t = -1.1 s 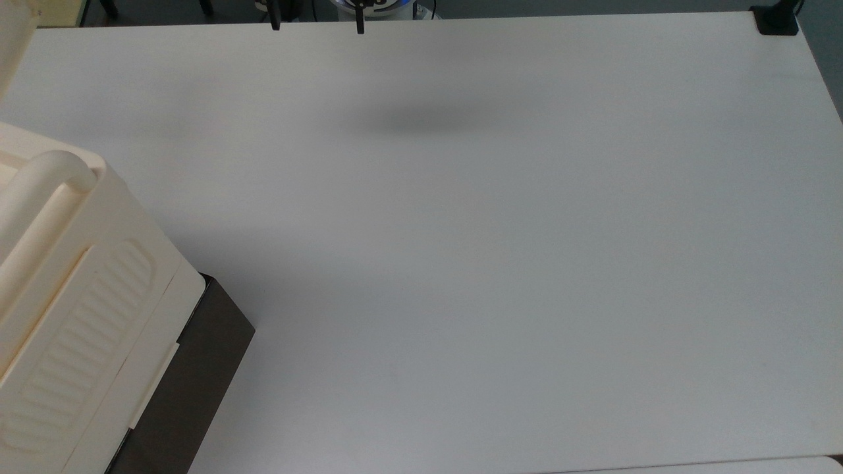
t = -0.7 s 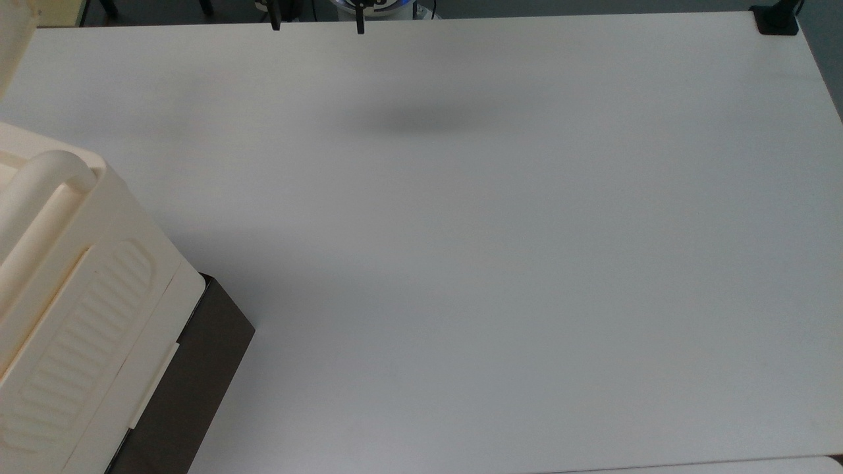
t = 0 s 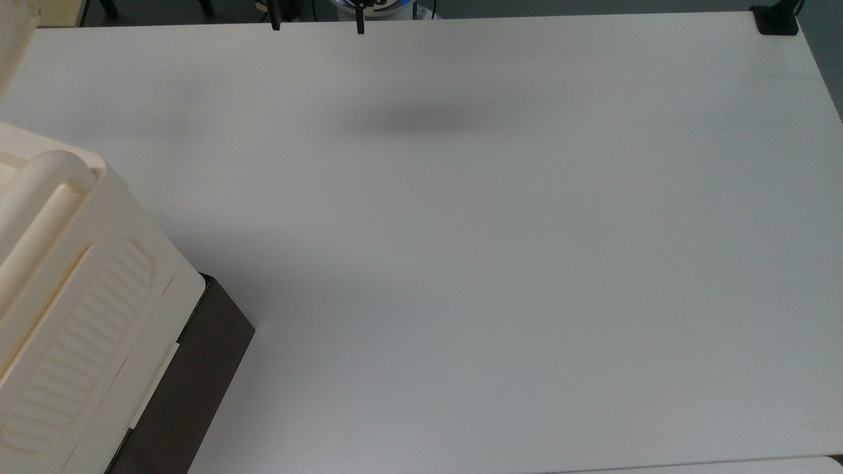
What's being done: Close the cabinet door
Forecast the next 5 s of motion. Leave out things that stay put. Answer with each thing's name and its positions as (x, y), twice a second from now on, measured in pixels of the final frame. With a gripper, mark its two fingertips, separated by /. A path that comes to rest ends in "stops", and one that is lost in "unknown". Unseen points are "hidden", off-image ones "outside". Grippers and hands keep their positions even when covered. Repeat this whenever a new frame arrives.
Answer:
cream plastic cabinet door: (11, 42) (11, 42) (11, 42) (11, 42) (11, 42) (11, 42) (11, 42) (10, 42) (12, 43) (33, 52) (74, 102)
black robot gripper: (275, 29)/(361, 33) (258, 16)/(346, 21) outside outside outside outside outside outside outside outside (57, 61)/(66, 58)

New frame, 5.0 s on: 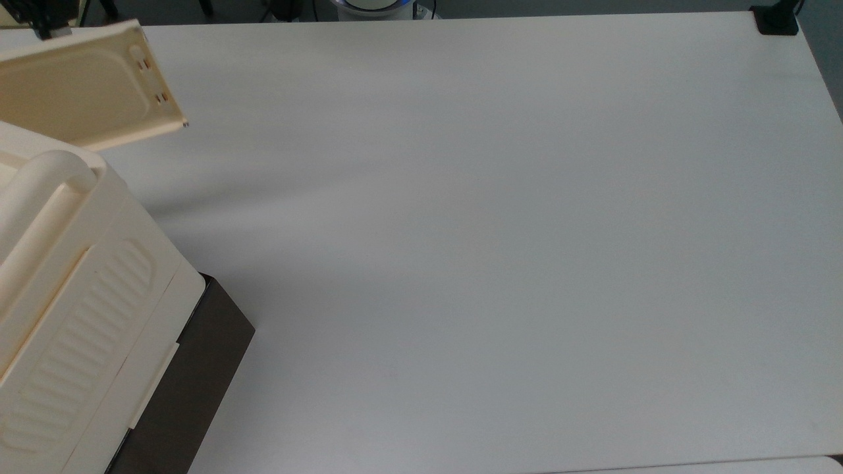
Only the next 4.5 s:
cream plastic cabinet door: (74, 96) (76, 156) hidden hidden hidden hidden hidden hidden hidden hidden
black robot gripper: (59, 55)/(69, 53) (36, 118)/(45, 116) (17, 157)/(26, 155) (30, 159)/(40, 157) (66, 151)/(75, 147) (115, 87)/(125, 82) outside outside (261, 32)/(287, 32) (242, 29)/(302, 29)

